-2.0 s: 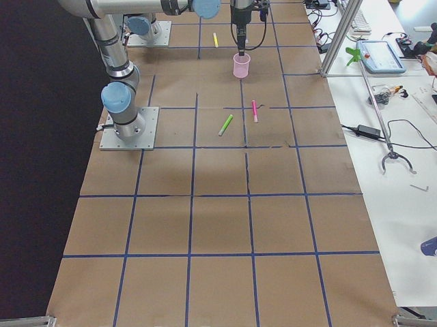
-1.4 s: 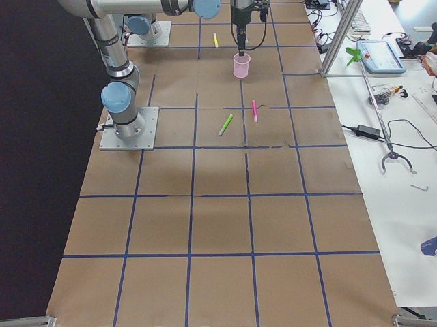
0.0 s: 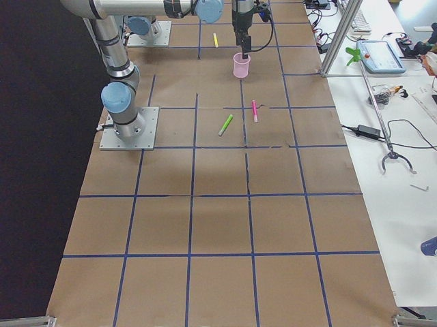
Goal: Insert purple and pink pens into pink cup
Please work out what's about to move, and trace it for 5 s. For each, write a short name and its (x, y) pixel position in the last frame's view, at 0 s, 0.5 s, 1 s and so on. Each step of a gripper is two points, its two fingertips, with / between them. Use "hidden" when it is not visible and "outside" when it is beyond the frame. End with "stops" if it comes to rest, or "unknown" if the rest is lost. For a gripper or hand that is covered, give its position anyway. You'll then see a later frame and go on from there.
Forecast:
robot's left gripper: outside outside outside outside outside outside outside outside outside outside/(249, 4) (262, 9)/(251, 13)
robot's right gripper: (239, 46)/(245, 59) (243, 54)/(256, 63) (239, 64)/(254, 71) (234, 75)/(252, 80) (238, 87)/(257, 90) (246, 95)/(264, 96) (248, 101)/(265, 101) (247, 105)/(264, 104) stops

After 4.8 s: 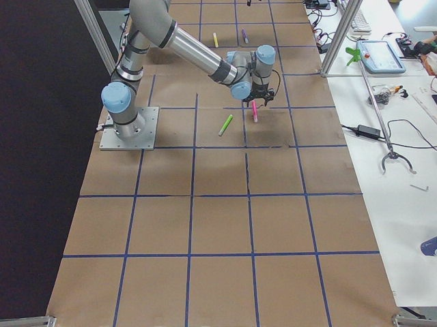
robot's left gripper: (261, 4)/(250, 9) (263, 15)/(251, 17) (260, 24)/(247, 26) (257, 28)/(244, 30) (254, 32)/(241, 32) (250, 34)/(237, 35) (249, 33)/(236, 34) (248, 34)/(235, 34) (249, 33)/(236, 34) stops
robot's right gripper: (248, 106)/(265, 106) (249, 108)/(263, 107) (252, 109)/(260, 108) (253, 110)/(259, 109) (254, 110)/(258, 110) (256, 109)/(258, 109) (258, 106)/(258, 106) (251, 106)/(263, 106) (251, 108)/(266, 107) (253, 110)/(263, 109) (255, 110)/(260, 110)

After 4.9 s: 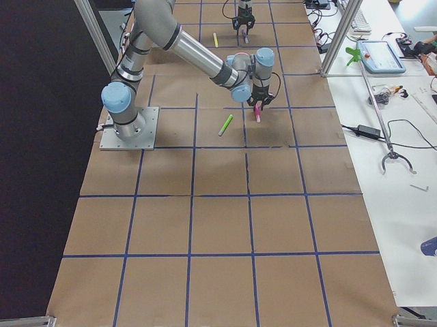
pink pen: (257, 112) (259, 104) (262, 97) (262, 78) (260, 53) (256, 38) (251, 37) (247, 44) (243, 51) (239, 59) (240, 60)
robot's left gripper: (247, 34)/(239, 35) (246, 34)/(241, 34) (245, 33)/(243, 34) (246, 27)/(244, 27) (244, 13)/(242, 14) outside outside stops
robot's right gripper: (254, 110)/(261, 109) (256, 109)/(259, 109) (259, 100)/(262, 100) (261, 76)/(264, 75) (258, 46)/(261, 45) (254, 27)/(257, 27) (250, 31)/(253, 31) (243, 37)/(246, 37) (239, 43)/(242, 43) (238, 46)/(241, 46) (240, 49)/(243, 49)

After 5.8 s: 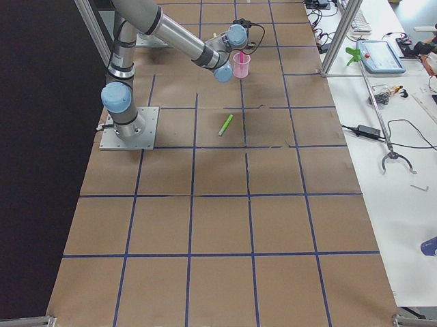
purple pen: hidden hidden hidden hidden hidden hidden (242, 20) (243, 21) (245, 23) (247, 25) (252, 24)
robot's left gripper: outside outside outside (249, 4)/(247, 5) (251, 10)/(248, 11) (247, 9)/(244, 9) (247, 8)/(244, 8) (248, 8)/(245, 8) (250, 12)/(247, 11) (252, 16)/(250, 16) (258, 22)/(255, 21)
robot's right gripper: (237, 46)/(250, 48) (242, 46)/(257, 50) (243, 57)/(256, 67) (240, 55)/(245, 68) (234, 50)/(235, 63) (231, 40)/(231, 54) (230, 43)/(229, 57) stops

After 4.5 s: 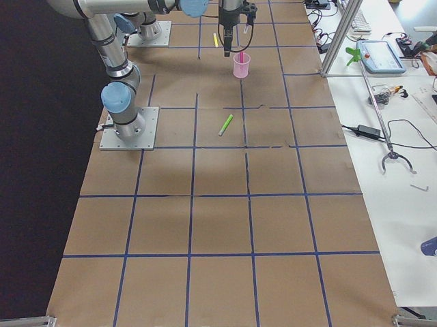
purple pen: (247, 25) (252, 24) (257, 22) (259, 22) (258, 24) (255, 32) (249, 44) (246, 50) (244, 55) (243, 60) (244, 62)
robot's left gripper: (252, 16)/(250, 16) (258, 21)/(255, 21) (260, 27)/(258, 27) (262, 21)/(260, 20) (261, 21)/(259, 20) (259, 32)/(257, 31) (256, 43)/(254, 41) (254, 45)/(252, 44) (252, 49)/(250, 48) (252, 49)/(250, 48) (254, 50)/(247, 44)
robot's right gripper: (228, 42)/(227, 56) (228, 42)/(227, 56) (229, 44)/(228, 59) (232, 58)/(227, 72) (232, 60)/(227, 75) stops

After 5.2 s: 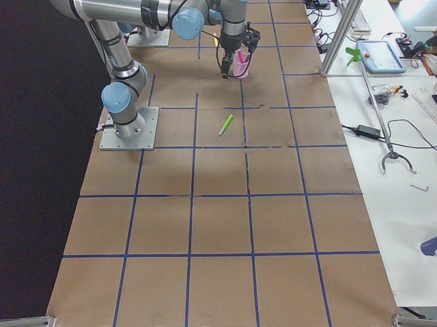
robot's left gripper: (255, 48)/(247, 42) (257, 29)/(250, 26) (254, 2)/(244, 2) outside outside outside outside outside outside outside outside
robot's right gripper: (230, 63)/(225, 77) (231, 57)/(226, 72) (231, 44)/(229, 58) (235, 40)/(235, 55) stops

